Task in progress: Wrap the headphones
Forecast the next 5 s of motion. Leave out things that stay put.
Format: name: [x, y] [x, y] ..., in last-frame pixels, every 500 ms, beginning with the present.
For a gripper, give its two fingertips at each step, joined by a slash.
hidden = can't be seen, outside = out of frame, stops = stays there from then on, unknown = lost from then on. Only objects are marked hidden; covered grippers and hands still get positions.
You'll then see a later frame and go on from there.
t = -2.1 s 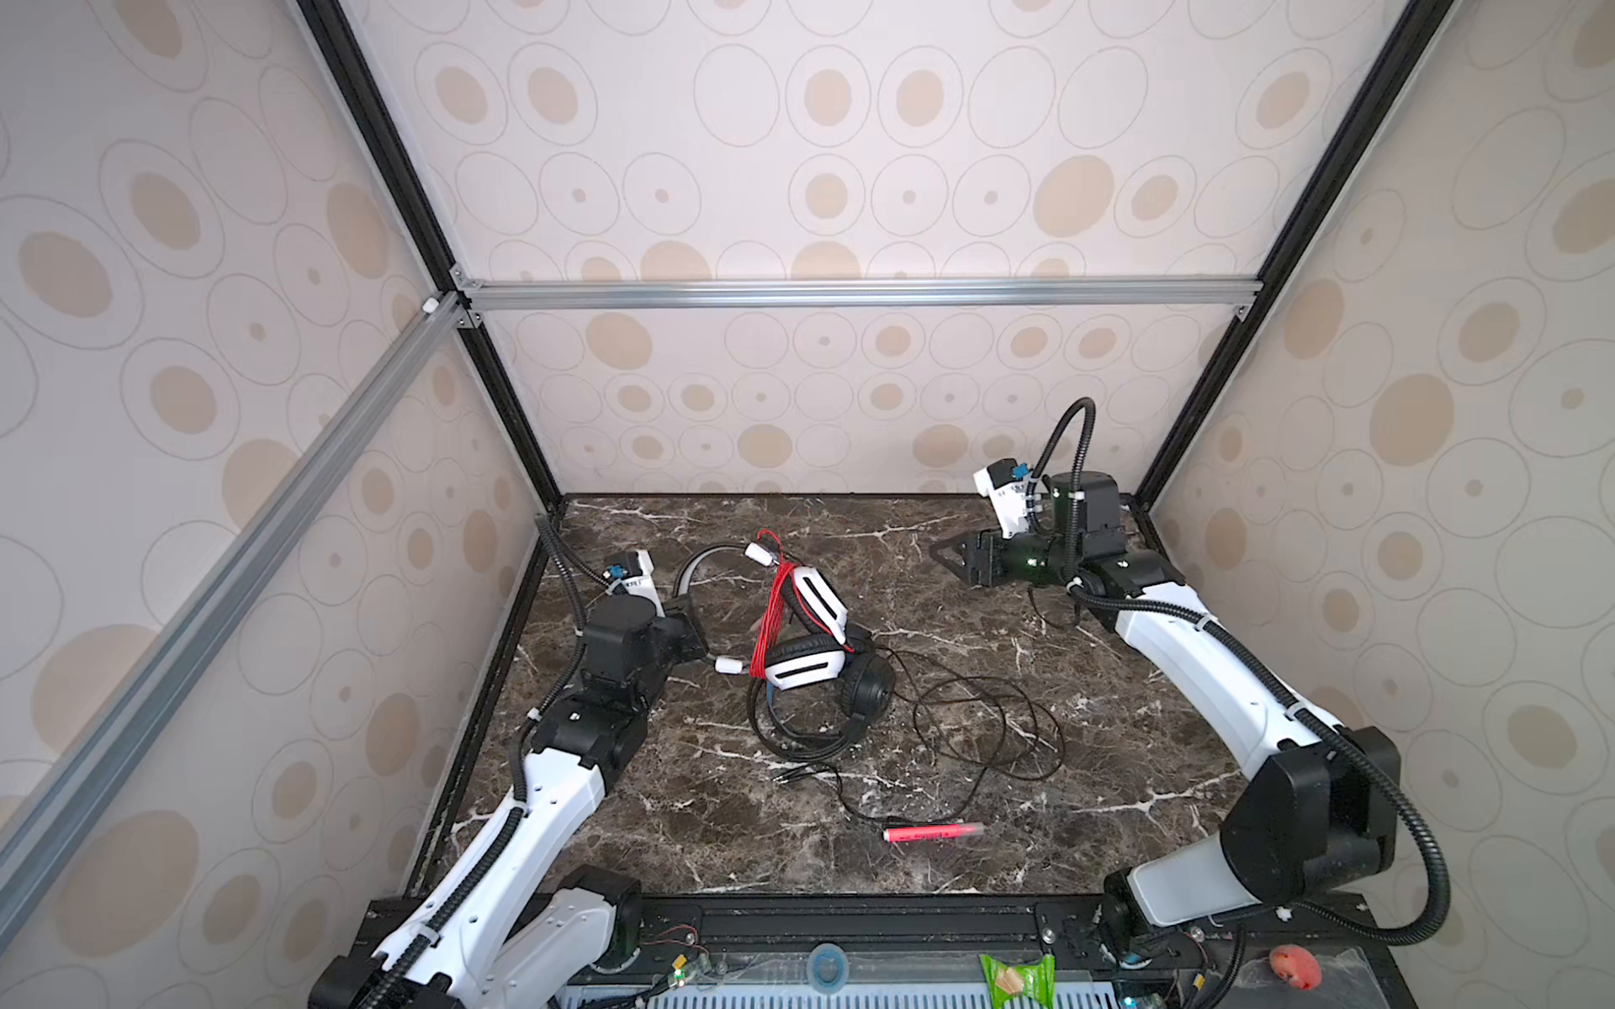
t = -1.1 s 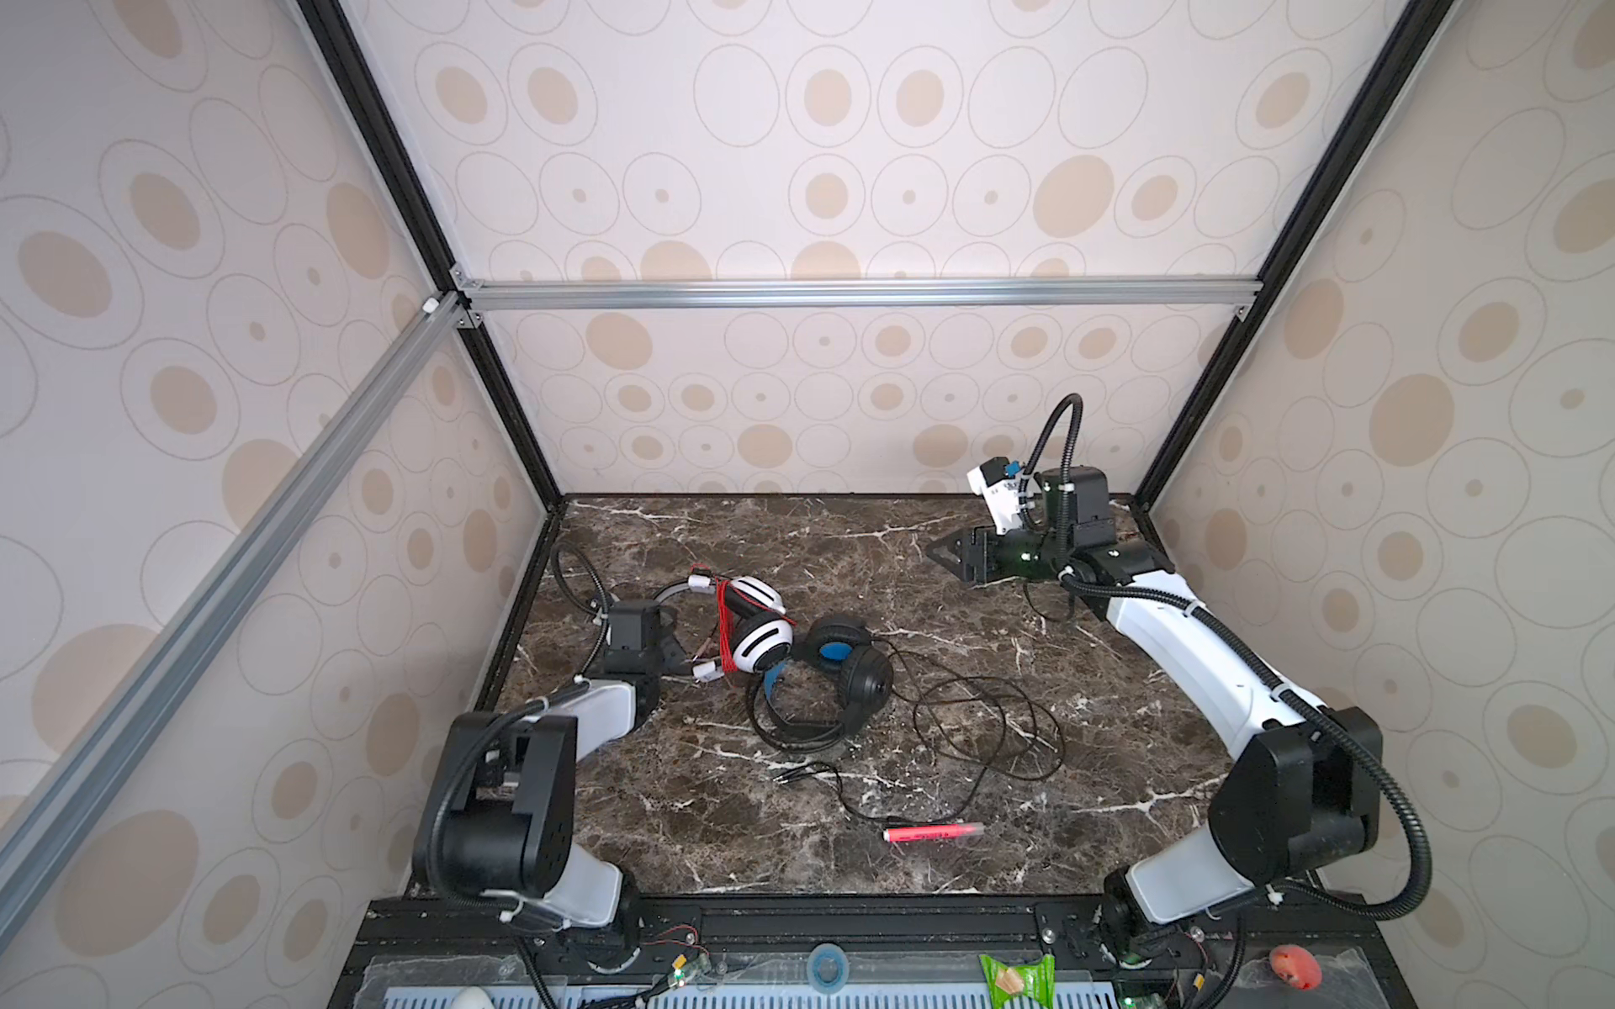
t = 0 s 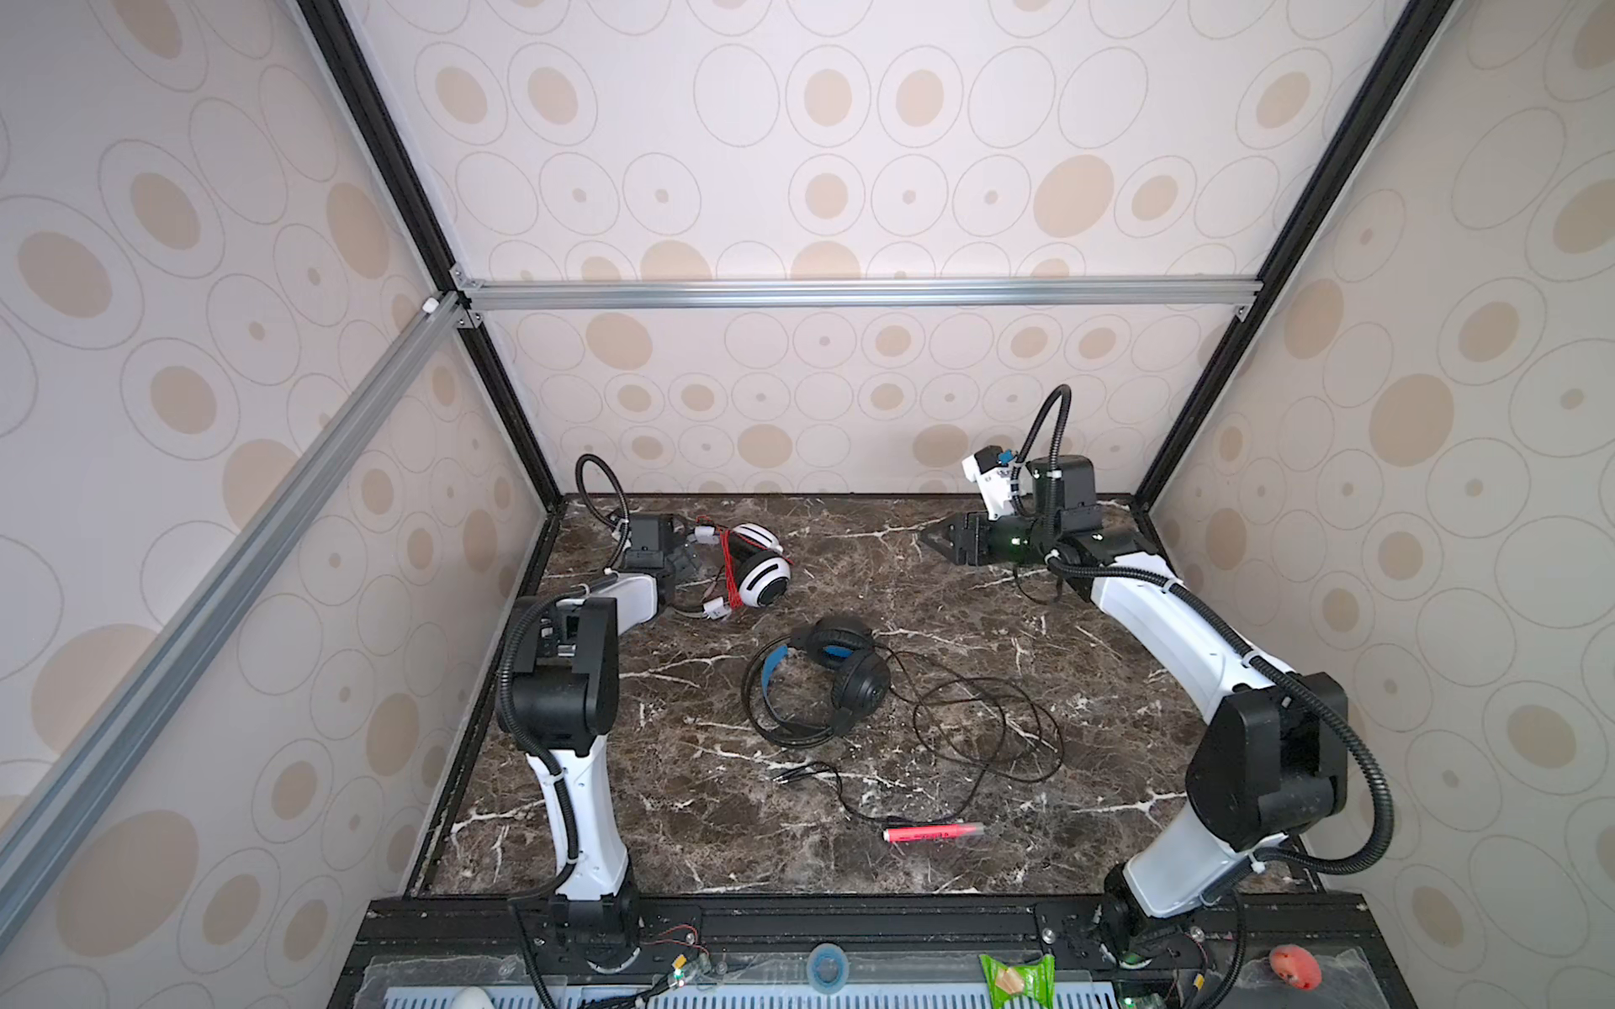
black and blue headphones: [820, 681] [820, 681] [820, 681] [820, 681] [823, 680] [831, 679] [836, 677] [843, 605] [854, 552] [852, 527] [832, 485]
robot's left gripper: [639, 578]/[680, 549] [666, 611]/[718, 583] [708, 703]/[763, 677] [733, 716]/[780, 692] [753, 699]/[785, 683] [758, 714]/[793, 698] [767, 707]/[769, 706] [757, 597]/[760, 597] [761, 529]/[765, 529] [760, 512]/[764, 512] [732, 481]/[736, 480]
robot's right gripper: [922, 535]/[943, 533] [949, 551]/[982, 553] [958, 603]/[996, 606] [962, 642]/[1000, 639] [961, 637]/[998, 632] [963, 641]/[1000, 636] [959, 647]/[995, 639] [944, 667]/[972, 655] [934, 655]/[956, 644] [924, 653]/[943, 646] [921, 663]/[935, 657]

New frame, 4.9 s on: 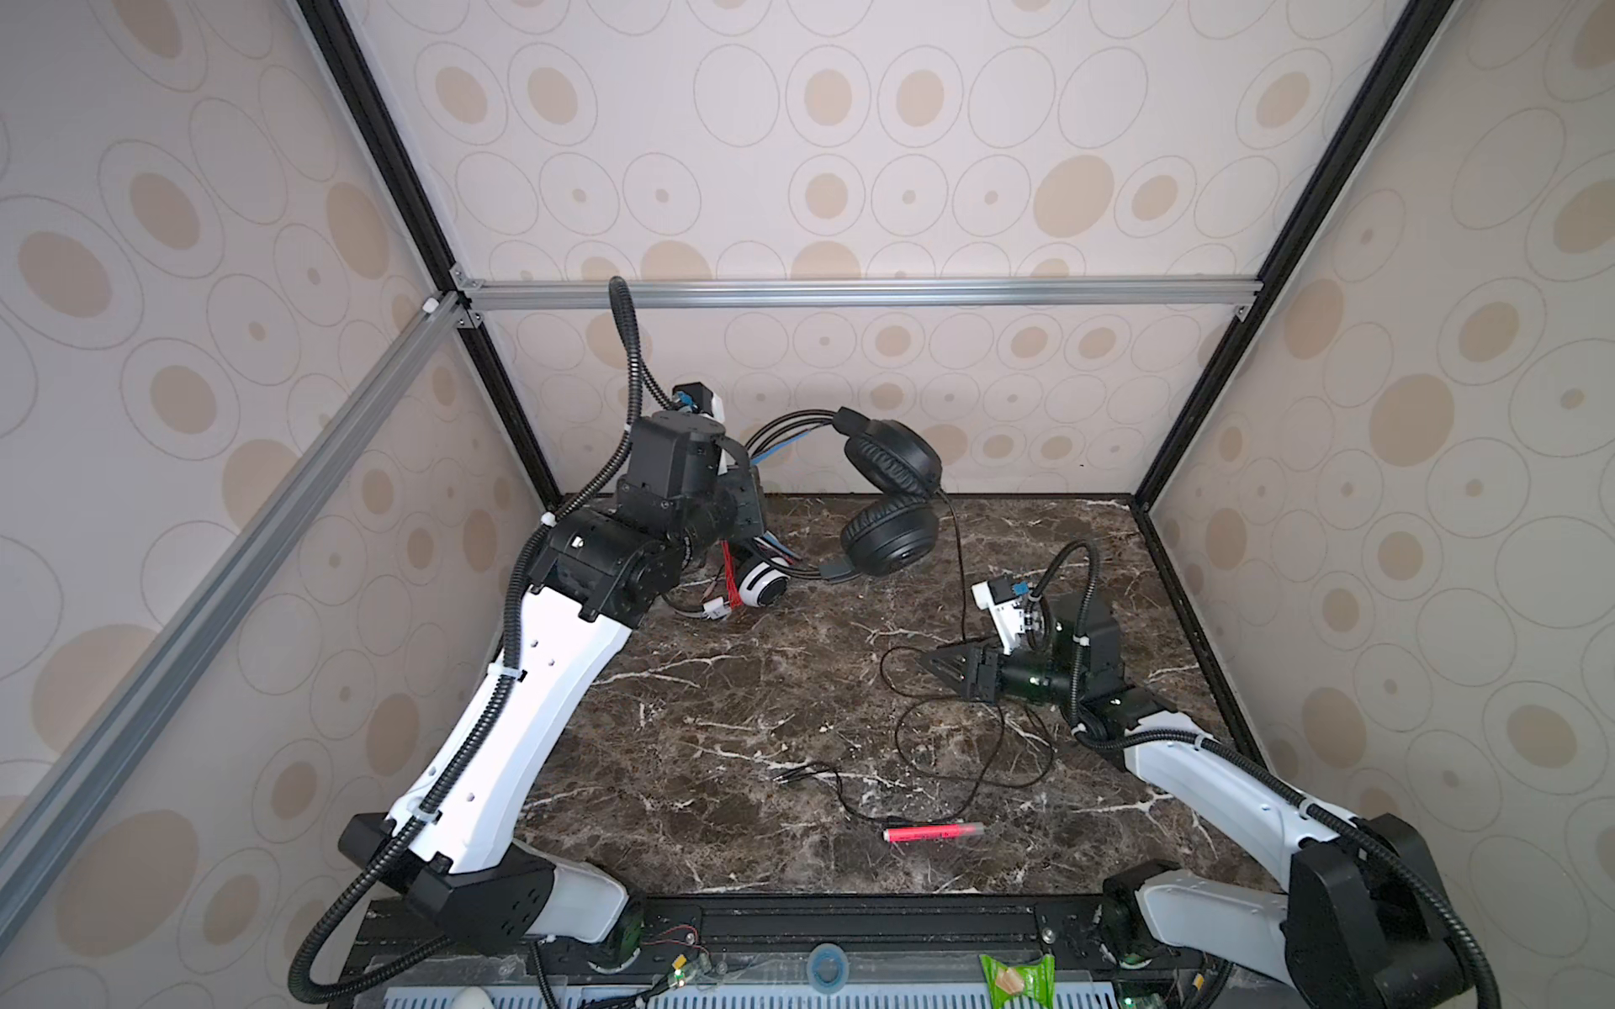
black and blue headphones: [840, 494] [811, 465] [800, 480] [800, 523] [800, 566] [842, 623] [881, 650] [895, 665] [903, 673] [915, 662] [909, 632]
robot's left gripper: [743, 484]/[747, 483] [712, 454]/[715, 453] [702, 480]/[705, 479] [705, 536]/[709, 536] [701, 554]/[704, 554] [760, 570]/[763, 571] [819, 580]/[823, 582] [838, 590]/[841, 592] [848, 596]/[850, 598] [851, 583]/[853, 586] [834, 566]/[837, 568]
robot's right gripper: [921, 659]/[937, 653] [924, 670]/[930, 668] [978, 619]/[980, 618] [950, 603]/[951, 601] [927, 617]/[928, 614] [899, 601]/[900, 598] [906, 560]/[907, 558] [915, 544]/[920, 539] [925, 533]/[931, 529] [928, 527]/[939, 520] [954, 509]/[967, 501]

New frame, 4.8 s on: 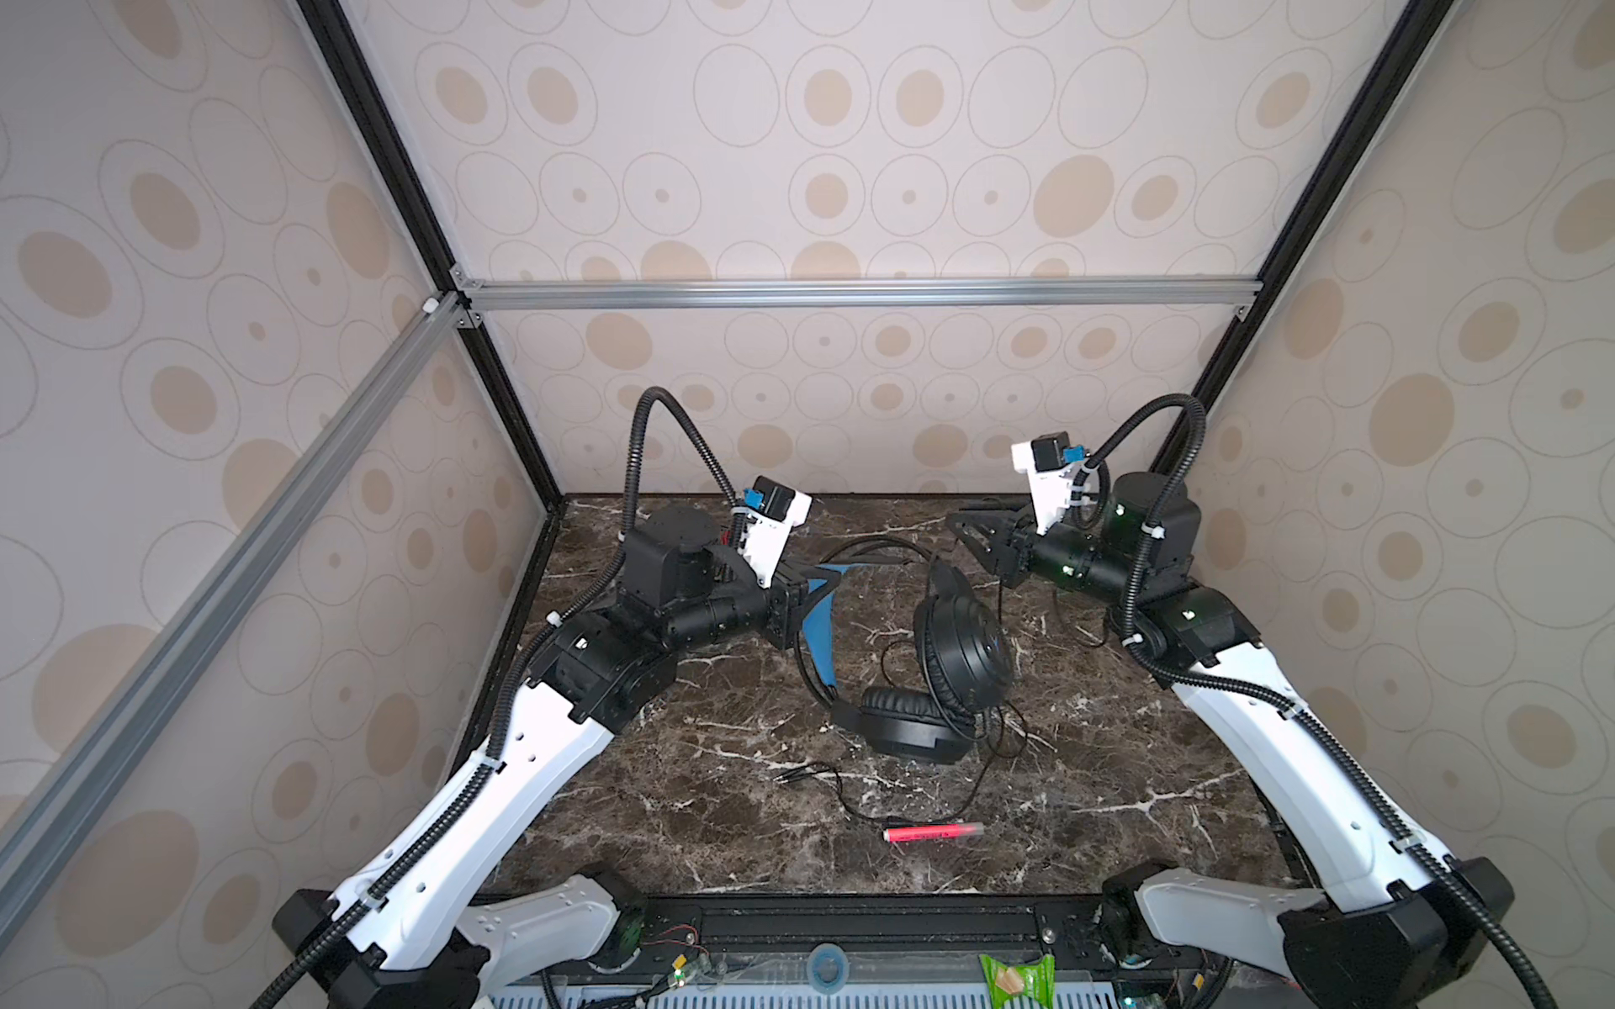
black and blue headphones: [908, 651] [911, 595] [916, 504] [918, 492] [899, 456] [872, 430] [844, 422] [845, 434] [834, 460] [834, 524] [853, 582]
robot's left gripper: [836, 576]/[838, 577] [832, 538]/[835, 539] [827, 475]/[830, 475] [828, 461]/[831, 461] [818, 443]/[821, 443] [757, 424]/[760, 423] [740, 431]/[744, 430] [747, 447]/[750, 445] [726, 467]/[730, 465] [736, 503]/[740, 503] [773, 535]/[776, 536]
robot's right gripper: [947, 518]/[960, 510] [963, 510]/[975, 505] [962, 544]/[969, 540] [918, 578]/[933, 566] [883, 635]/[894, 629] [897, 669]/[898, 668] [886, 707]/[887, 706] [859, 721]/[860, 720] [847, 703]/[848, 701] [861, 661]/[862, 658] [895, 607]/[897, 605]

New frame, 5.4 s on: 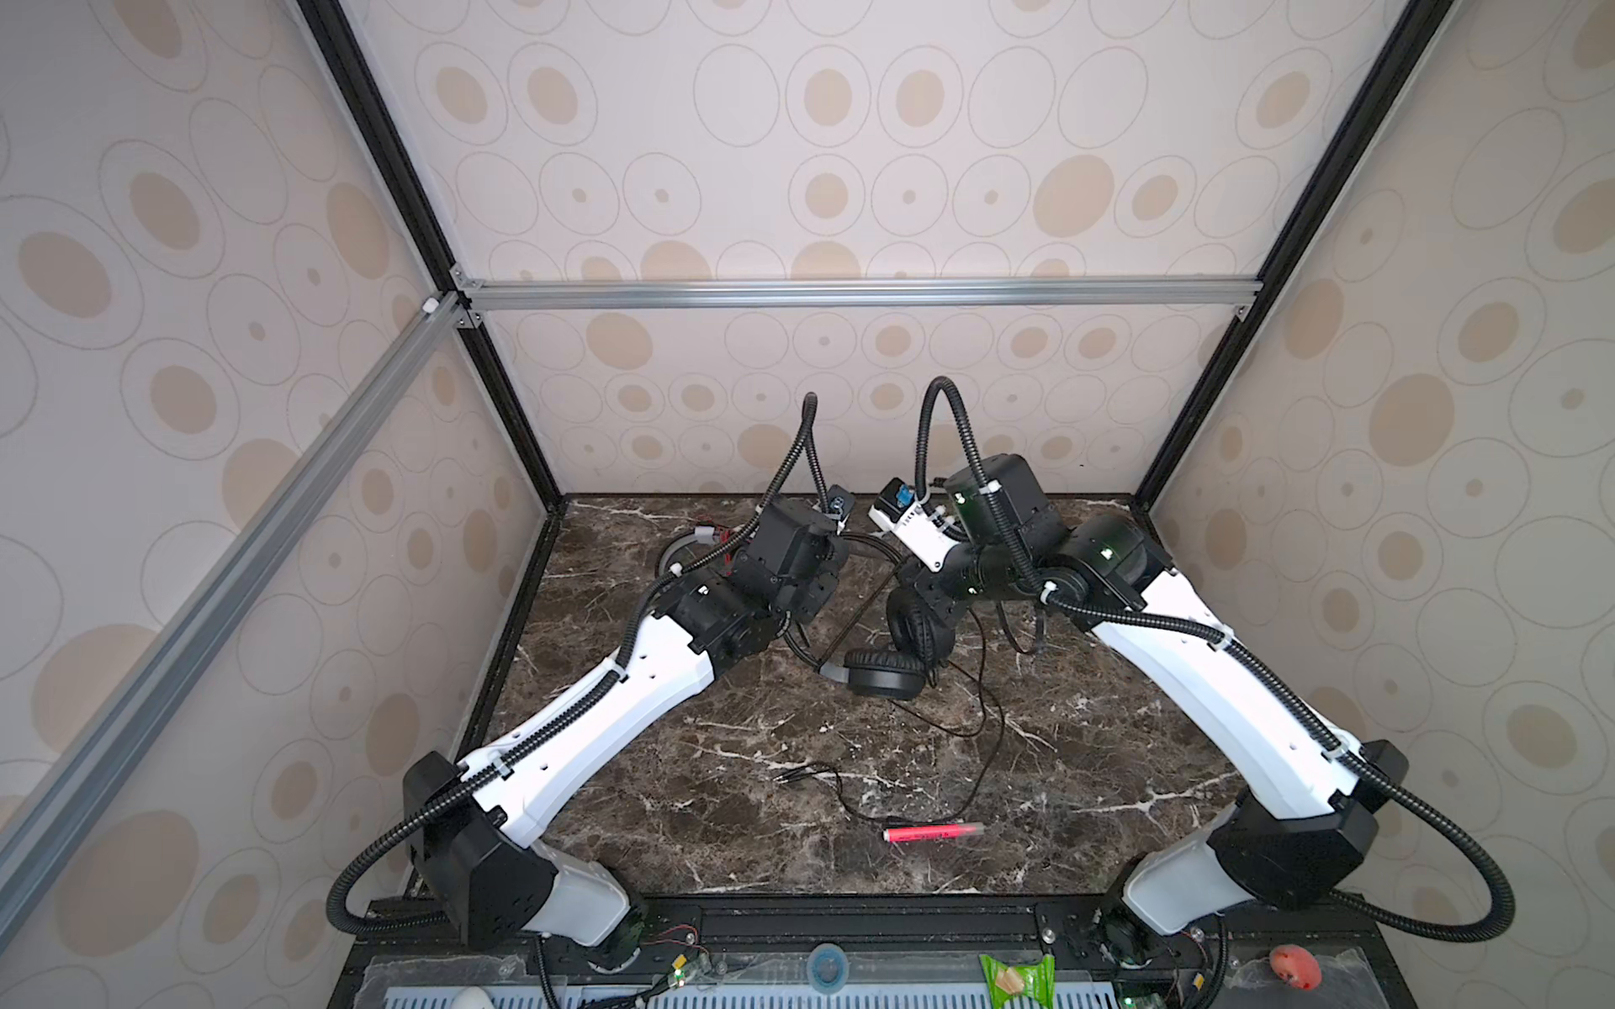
black and blue headphones: [871, 618] [886, 633] [883, 652] [886, 650] [902, 628] [935, 577] [974, 511] [993, 465] [992, 414] [971, 365] [926, 320]
robot's left gripper: [801, 554]/[804, 556] [818, 565]/[821, 567] [823, 581]/[826, 583] [825, 578]/[828, 581] [834, 557]/[837, 560] [854, 497]/[858, 499] [882, 443]/[886, 445] [886, 403]/[890, 404] [873, 360]/[877, 361] [843, 334]/[848, 333] [797, 316]/[802, 315]
robot's right gripper: [904, 576]/[906, 574] [920, 573]/[922, 570] [934, 561]/[938, 557] [968, 553]/[973, 551] [973, 550]/[979, 549] [966, 536]/[972, 535] [947, 537]/[952, 536] [914, 567]/[917, 566] [886, 589]/[888, 588] [867, 610]/[869, 609] [872, 646]/[873, 645]

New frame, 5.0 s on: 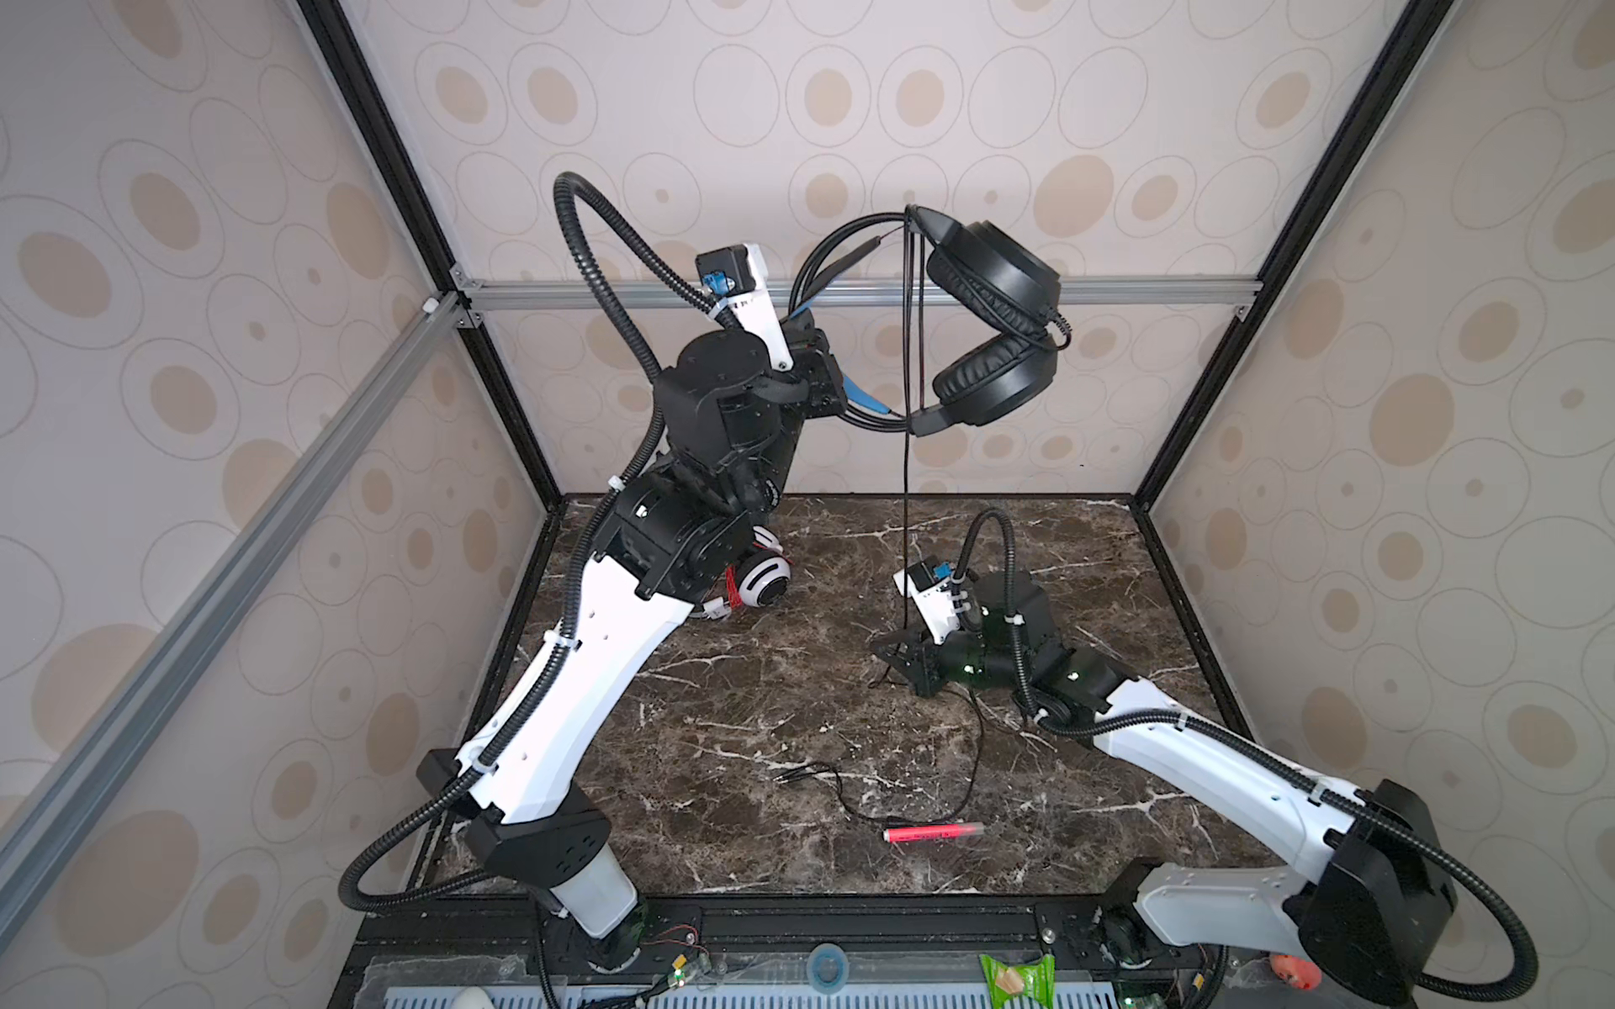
black and blue headphones: [926, 320] [885, 381] [859, 414] [864, 391] [864, 392] [861, 412] [860, 487] [851, 546] [855, 584] [876, 603] [894, 591]
robot's left gripper: [797, 316]/[802, 315] [758, 358]/[762, 357] [755, 413]/[759, 413] [754, 378]/[757, 378] [767, 392]/[771, 391] [765, 416]/[769, 415] [769, 460]/[772, 460] [757, 507]/[761, 508] [779, 531]/[782, 533] [802, 539]/[805, 541] [820, 533]/[823, 535]
robot's right gripper: [872, 646]/[873, 645] [876, 672]/[878, 670] [882, 653]/[884, 651] [871, 679]/[873, 676] [857, 689]/[859, 687] [847, 710]/[849, 708] [846, 689]/[848, 687] [896, 631]/[898, 628] [929, 586]/[931, 584] [944, 552]/[946, 550] [942, 536]/[946, 533]

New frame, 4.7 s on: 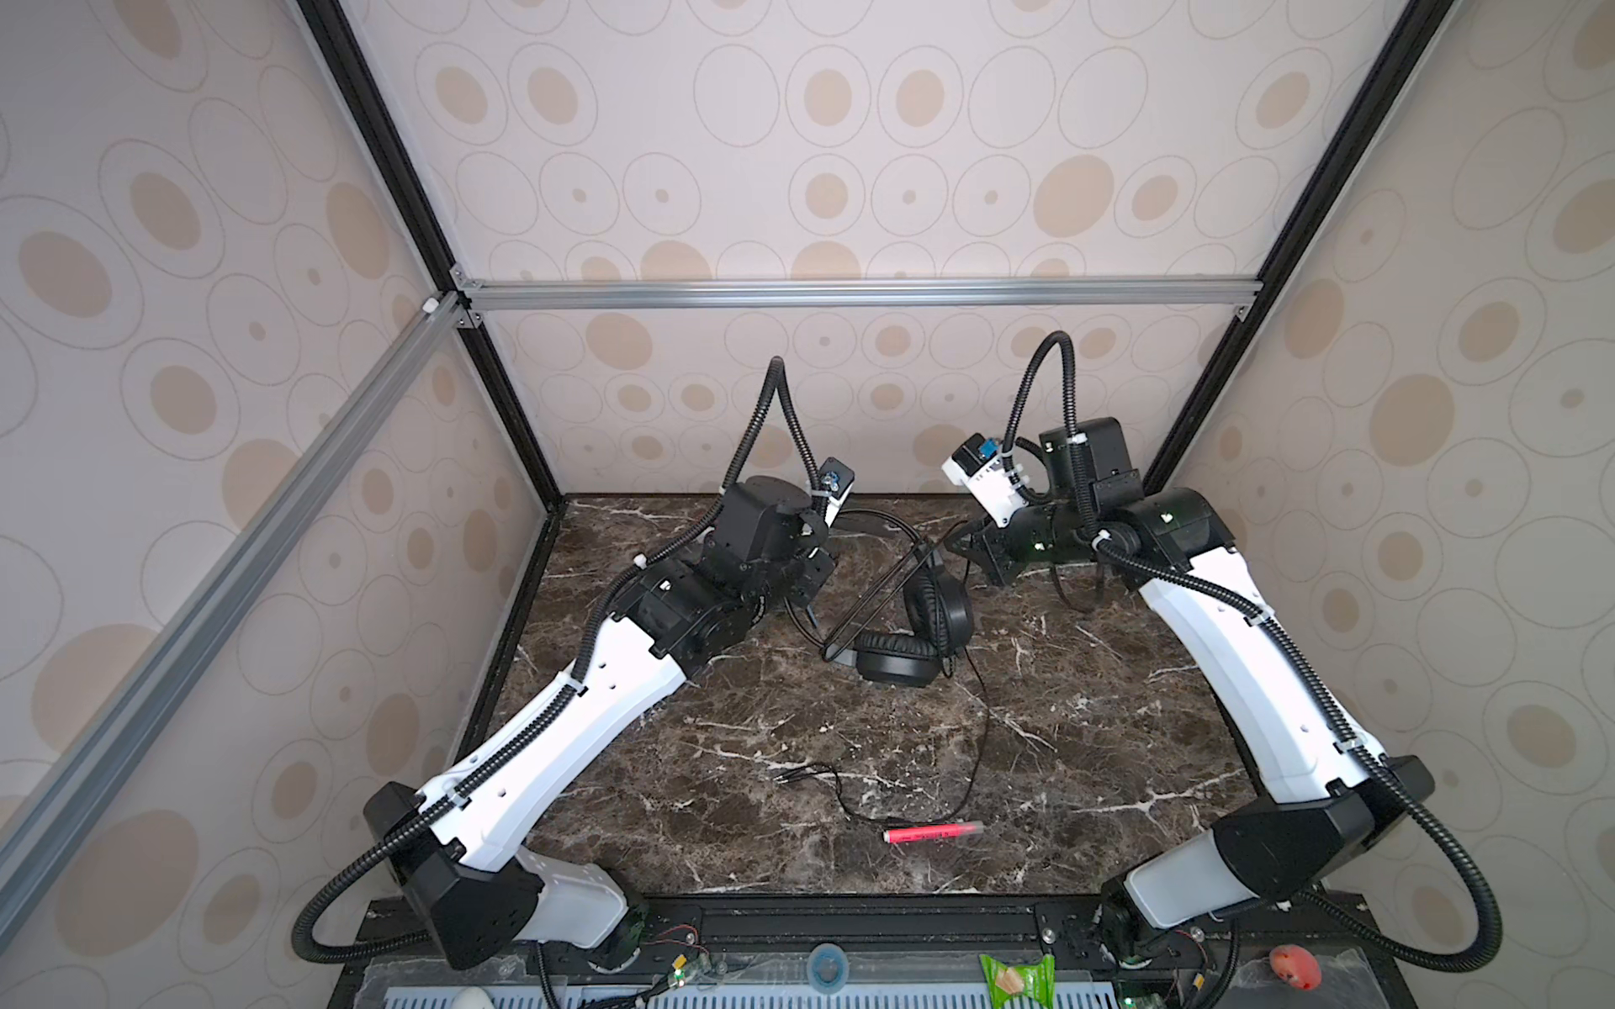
black and blue headphones: [886, 600] [901, 584] [924, 557] [963, 505] [980, 470] [963, 417] [924, 363] [883, 347] [845, 365] [832, 471] [828, 527]
robot's left gripper: [813, 530]/[817, 533] [823, 525]/[826, 527] [845, 478]/[848, 480] [868, 419]/[872, 421] [875, 405]/[879, 407] [852, 363]/[856, 363] [797, 332]/[801, 331] [752, 337]/[756, 336] [732, 368]/[736, 367] [737, 466]/[740, 466] [737, 478]/[741, 479]
robot's right gripper: [948, 543]/[950, 541] [937, 537]/[940, 534] [930, 534]/[937, 531] [915, 537]/[921, 535] [893, 539]/[901, 537] [867, 572]/[870, 571] [857, 600]/[859, 600] [852, 639]/[853, 637] [817, 676]/[818, 674] [830, 636]/[831, 633] [874, 562]/[875, 560]

